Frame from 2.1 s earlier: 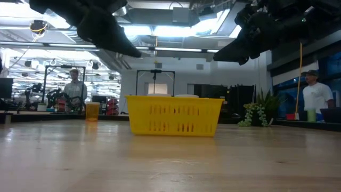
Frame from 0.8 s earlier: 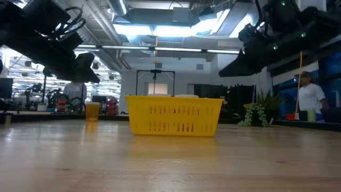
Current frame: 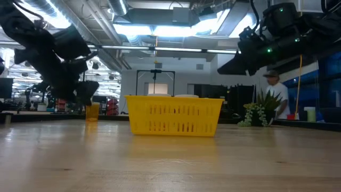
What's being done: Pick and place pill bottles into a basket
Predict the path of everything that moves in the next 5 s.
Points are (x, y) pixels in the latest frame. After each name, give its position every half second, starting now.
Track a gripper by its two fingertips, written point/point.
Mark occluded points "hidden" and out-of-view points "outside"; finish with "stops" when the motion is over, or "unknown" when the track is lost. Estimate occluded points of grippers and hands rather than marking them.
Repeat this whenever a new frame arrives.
orange pill bottle: (92, 111) (92, 111) (93, 111) (94, 111) (95, 111) (98, 111) (106, 112) (120, 111) (127, 94) (134, 78) (140, 60)
robot's left gripper: (79, 102)/(91, 105) (84, 109)/(96, 111) (88, 112)/(100, 113) (89, 113)/(101, 115) (91, 112)/(102, 114) (92, 113)/(101, 114) (101, 115)/(108, 116) (120, 114)/(125, 115) (128, 101)/(131, 99) (132, 81)/(133, 76) (144, 66)/(144, 61)

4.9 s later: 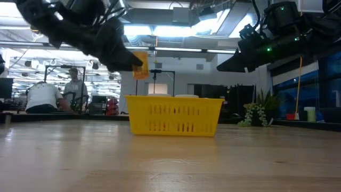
orange pill bottle: (140, 64) (140, 44) (143, 30) (159, 45) (165, 67) (164, 83) (164, 89) (163, 89) (165, 91) stops
robot's left gripper: (142, 69)/(142, 65) (147, 52)/(147, 45) (144, 36)/(142, 26) (167, 50)/(166, 41) (168, 67)/(168, 61) (166, 91)/(168, 88) (165, 92)/(167, 90) (165, 93)/(165, 91) stops

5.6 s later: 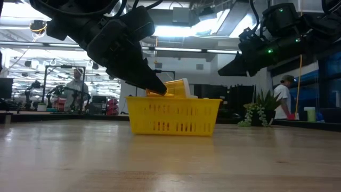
orange pill bottle: (168, 91) (169, 89) (169, 87) (170, 85) (173, 72) (178, 53) (183, 45) (185, 41) (185, 39) (185, 36) (186, 35)
robot's left gripper: (165, 93)/(164, 91) (165, 93)/(164, 91) (164, 92)/(164, 90) (166, 84)/(166, 82) (170, 68)/(169, 65) (171, 59)/(172, 57) (180, 44)/(181, 40) (180, 42)/(182, 39) (180, 41)/(182, 38) (180, 37)/(183, 33) (181, 36)/(183, 32)
robot's right gripper: (218, 74)/(220, 75) (218, 73)/(219, 75) (218, 73)/(219, 75) (218, 73)/(219, 75) (218, 70)/(218, 72) (222, 46)/(218, 51) (208, 51)/(202, 60) (192, 52)/(186, 60) (193, 41)/(187, 51) (192, 29)/(186, 41) (192, 26)/(186, 38)

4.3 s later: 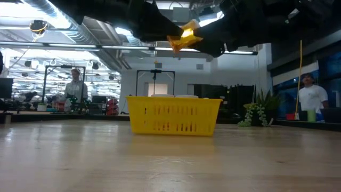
orange pill bottle: (185, 36) (186, 35) (186, 35) (186, 35) (188, 38) (188, 47) (182, 54) (174, 74) (170, 84) (168, 92) (166, 99)
robot's left gripper: (180, 37)/(183, 34) (181, 36)/(183, 32) (181, 36)/(183, 32) (182, 35)/(183, 30) (176, 33)/(178, 26) (156, 27)/(155, 20) (152, 35)/(152, 30) (146, 44)/(145, 42) (137, 43)/(136, 39) (132, 49)/(132, 44) (132, 48)/(133, 43)
robot's right gripper: (193, 35)/(187, 46) (192, 27)/(186, 39) (191, 28)/(187, 37) (191, 29)/(187, 37) (191, 30)/(187, 38) (192, 40)/(188, 49) (193, 31)/(187, 42) (177, 68)/(173, 74) (175, 77)/(172, 82) (170, 86)/(167, 89) (169, 93)/(165, 95)

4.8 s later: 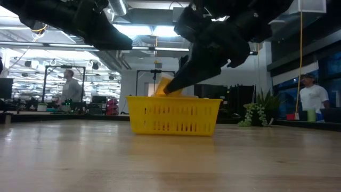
orange pill bottle: (166, 97) (165, 103) (163, 110) stops
robot's left gripper: (132, 48)/(132, 43) (132, 48)/(133, 43) (133, 48)/(133, 42) (133, 48)/(133, 42) (132, 48)/(132, 43) (131, 46)/(128, 42) (124, 61)/(120, 58) (126, 57)/(123, 53) stops
robot's right gripper: (170, 92)/(166, 94) (169, 93)/(165, 94) (169, 92)/(164, 94) (160, 82)/(156, 83) (177, 37)/(172, 42) (209, 48)/(207, 53) (217, 78)/(218, 81) (216, 100)/(217, 100) (212, 109)/(215, 109) (200, 113)/(204, 112) (198, 113)/(201, 112)

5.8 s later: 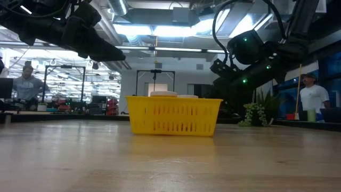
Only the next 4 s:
orange pill bottle: hidden hidden hidden (215, 59) (216, 49) (208, 46) (196, 57) (188, 78) (189, 92)
robot's left gripper: (125, 58)/(123, 54) (125, 58)/(123, 54) (126, 58)/(123, 53) (126, 58)/(124, 54) (127, 55)/(126, 49) (127, 55)/(126, 48) (124, 64)/(123, 56) stops
robot's right gripper: (196, 110)/(199, 110) (196, 108)/(199, 108) (201, 77)/(202, 80) (212, 50)/(211, 57) (214, 39)/(211, 47) (204, 32)/(202, 41) (188, 47)/(188, 54) (181, 70)/(183, 73) (182, 82)/(184, 84)

